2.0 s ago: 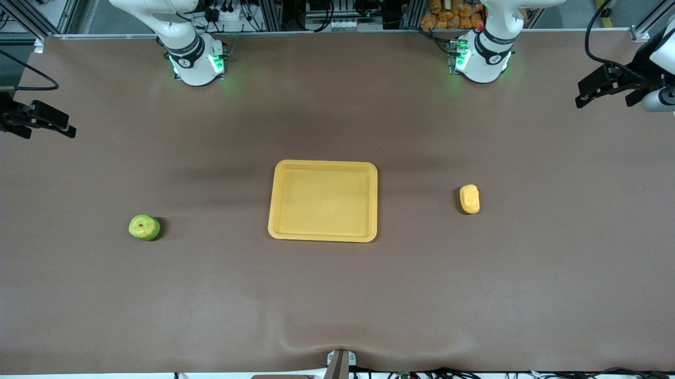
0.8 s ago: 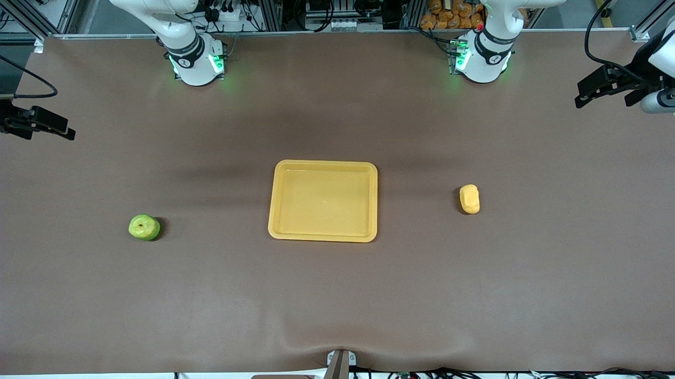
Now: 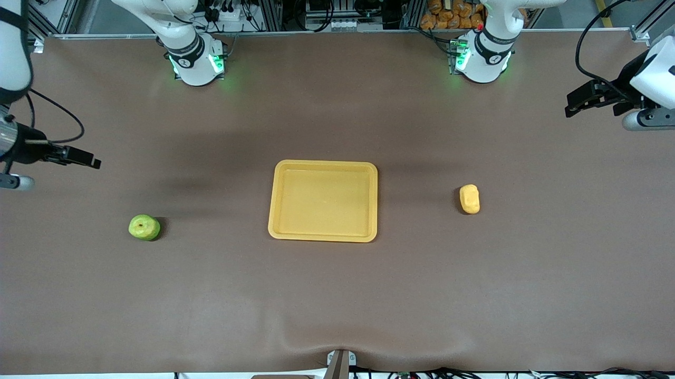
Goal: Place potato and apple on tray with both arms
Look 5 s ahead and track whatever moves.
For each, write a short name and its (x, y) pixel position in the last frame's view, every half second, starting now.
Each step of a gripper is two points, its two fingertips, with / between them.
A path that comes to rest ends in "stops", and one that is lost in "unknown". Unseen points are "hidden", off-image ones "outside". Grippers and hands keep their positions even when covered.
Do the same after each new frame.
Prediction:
green apple: (145, 227) (145, 227) (145, 227) (145, 227) (145, 227) (145, 227) (144, 228) (142, 231) (141, 235) (141, 240) (148, 241)
robot's left gripper: (571, 117)/(617, 115) (564, 124)/(608, 122) (545, 142)/(585, 141) (529, 156)/(567, 155) (515, 168)/(549, 168) (496, 181)/(528, 179) (488, 192)/(519, 188) (477, 195)/(506, 189) (472, 197)/(500, 191) (466, 201)/(493, 196) (465, 202)/(488, 198)
robot's right gripper: (69, 162)/(99, 165) (86, 193)/(117, 186) (93, 214)/(124, 200) (105, 217)/(134, 204) (112, 226)/(142, 213) (120, 230)/(149, 217) (126, 233)/(153, 218) (128, 238)/(152, 222) (130, 241)/(150, 224) (132, 251)/(150, 232) (135, 254)/(153, 234)

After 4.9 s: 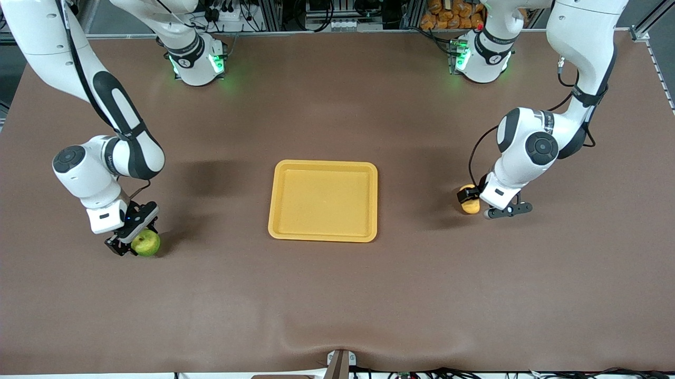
green apple: (146, 242) (159, 239) (180, 227) (196, 216) (213, 209) (230, 204) (248, 199) (265, 195) (282, 192) (292, 191) (294, 191)
yellow potato: (469, 199) (469, 199) (469, 199) (470, 199) (470, 200) (470, 197) (469, 194) (462, 191) (438, 187) (409, 186) hidden
robot's left gripper: (465, 202)/(489, 198) (465, 204)/(484, 200) (466, 204)/(480, 201) (467, 204)/(480, 202) (469, 206)/(483, 203) (475, 203)/(490, 200) (476, 201)/(491, 198) (458, 195)/(474, 194) (437, 189)/(453, 190) (405, 186)/(421, 187) (380, 192)/(395, 194)
robot's right gripper: (135, 254)/(153, 234) (149, 251)/(164, 230) (175, 241)/(184, 216) (194, 229)/(197, 204) (209, 224)/(210, 199) (235, 214)/(233, 189) (253, 209)/(251, 185) (265, 207)/(262, 183) (284, 203)/(281, 179) (295, 202)/(294, 179) (293, 202)/(293, 180)

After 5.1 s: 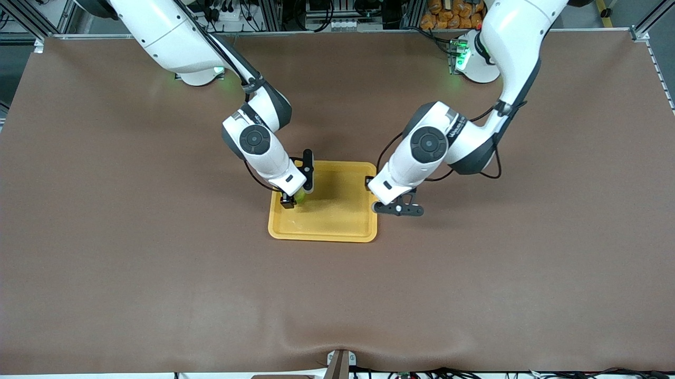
robot's left gripper: (376, 194)/(391, 195) (362, 195)/(377, 196) (356, 196)/(370, 196) (354, 195)/(368, 195) (352, 200)/(380, 201) (368, 209)/(398, 208) (416, 212)/(451, 205) (462, 203)/(501, 198) (512, 182)/(554, 180) (530, 161)/(575, 158) (545, 154)/(592, 152)
robot's right gripper: (293, 203)/(293, 180) (293, 205)/(293, 180) (288, 200)/(287, 173) (258, 202)/(263, 173) (207, 206)/(219, 176) (176, 186)/(194, 155) (144, 183)/(167, 157) (134, 174)/(165, 157) (115, 161)/(151, 150) (55, 145)/(95, 139) (38, 130)/(79, 125)

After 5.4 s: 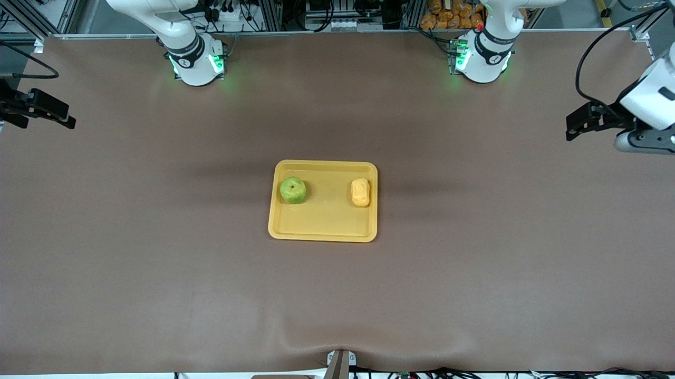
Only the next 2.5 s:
robot's left gripper: (572, 140)/(620, 142) (570, 116)/(619, 117) (573, 113)/(621, 112) stops
robot's right gripper: (30, 125)/(73, 125) (37, 132)/(78, 136) (34, 130)/(75, 135) (39, 129)/(80, 133) stops

